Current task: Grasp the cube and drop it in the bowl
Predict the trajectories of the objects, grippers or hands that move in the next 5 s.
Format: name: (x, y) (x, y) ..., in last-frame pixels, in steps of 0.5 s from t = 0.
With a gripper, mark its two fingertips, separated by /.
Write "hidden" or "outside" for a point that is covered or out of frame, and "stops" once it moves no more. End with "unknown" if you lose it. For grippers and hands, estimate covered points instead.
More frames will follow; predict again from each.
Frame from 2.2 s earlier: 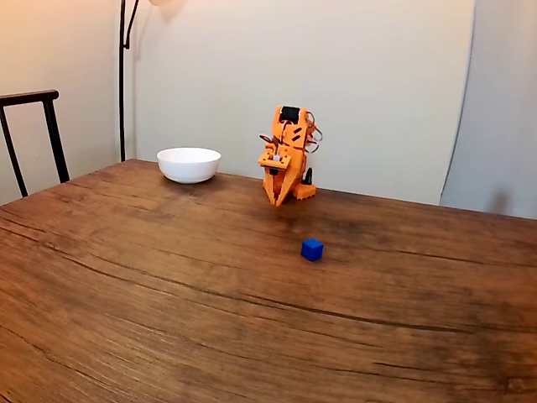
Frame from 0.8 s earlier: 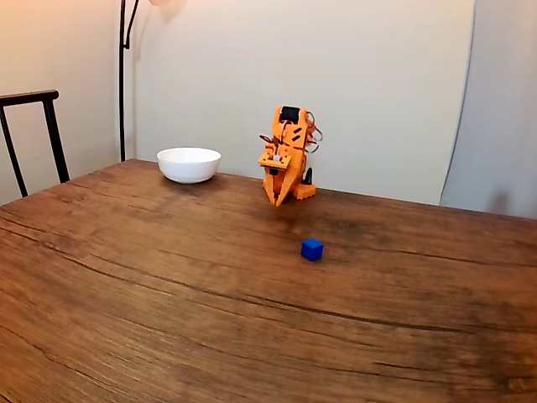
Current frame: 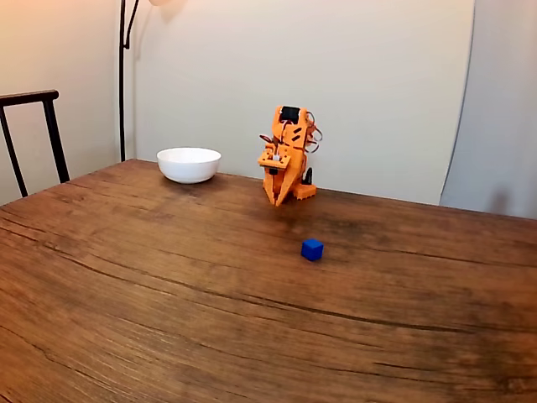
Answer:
gripper: (272, 202)/(272, 202) (284, 196)/(284, 196) (287, 174)/(287, 174) (289, 151)/(289, 151) (288, 172)/(288, 172) (300, 199)/(300, 199) (321, 218)/(320, 201) (338, 222)/(346, 188) (341, 243)/(355, 221) (336, 253)/(347, 245) (335, 254)/(340, 251)

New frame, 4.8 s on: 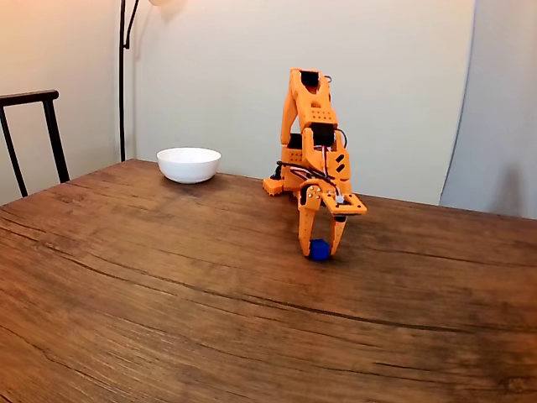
blue cube: (319, 249) (322, 249) (320, 245) (303, 212) (274, 154) (244, 122) (217, 108) (212, 130) (208, 148) (204, 163) hidden
gripper: (336, 254)/(342, 250) (335, 254)/(339, 251) (330, 254)/(332, 251) (306, 209)/(304, 203) (278, 150)/(274, 142) (237, 111)/(231, 102) (206, 101)/(202, 93) (198, 125)/(195, 120) (187, 146)/(184, 142) (188, 148)/(184, 140) (189, 131)/(181, 123)

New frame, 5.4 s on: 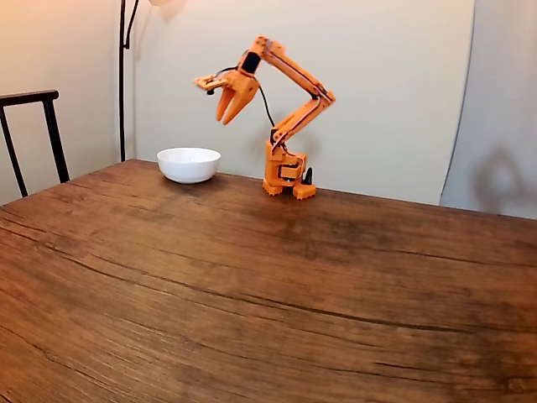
gripper: (208, 114)/(204, 110) (233, 108)/(233, 108) (266, 112)/(266, 112) (273, 134)/(273, 134) (275, 173)/(275, 173) (274, 196)/(274, 196) (277, 204)/(277, 204) stops

